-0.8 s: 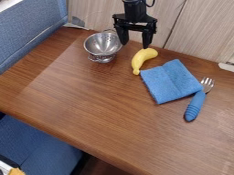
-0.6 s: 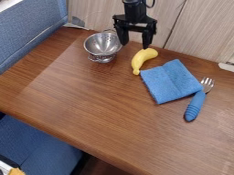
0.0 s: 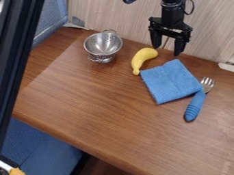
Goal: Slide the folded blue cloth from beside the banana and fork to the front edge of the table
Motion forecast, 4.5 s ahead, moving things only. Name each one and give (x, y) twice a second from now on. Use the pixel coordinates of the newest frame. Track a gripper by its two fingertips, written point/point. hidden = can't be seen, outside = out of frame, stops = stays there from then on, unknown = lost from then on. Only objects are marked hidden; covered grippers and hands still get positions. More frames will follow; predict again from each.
folded blue cloth: (170, 81) (170, 81) (170, 81) (169, 83) (160, 92) (150, 109) (140, 127) (138, 136) (139, 133) (139, 132)
black robot gripper: (156, 49)/(176, 56) (162, 62)/(182, 71) (165, 72)/(185, 83) (161, 78)/(180, 90) (153, 86)/(172, 98) (142, 101)/(163, 115) (132, 118)/(155, 134) (131, 125)/(154, 142) (133, 118)/(156, 135) (134, 106)/(159, 122)

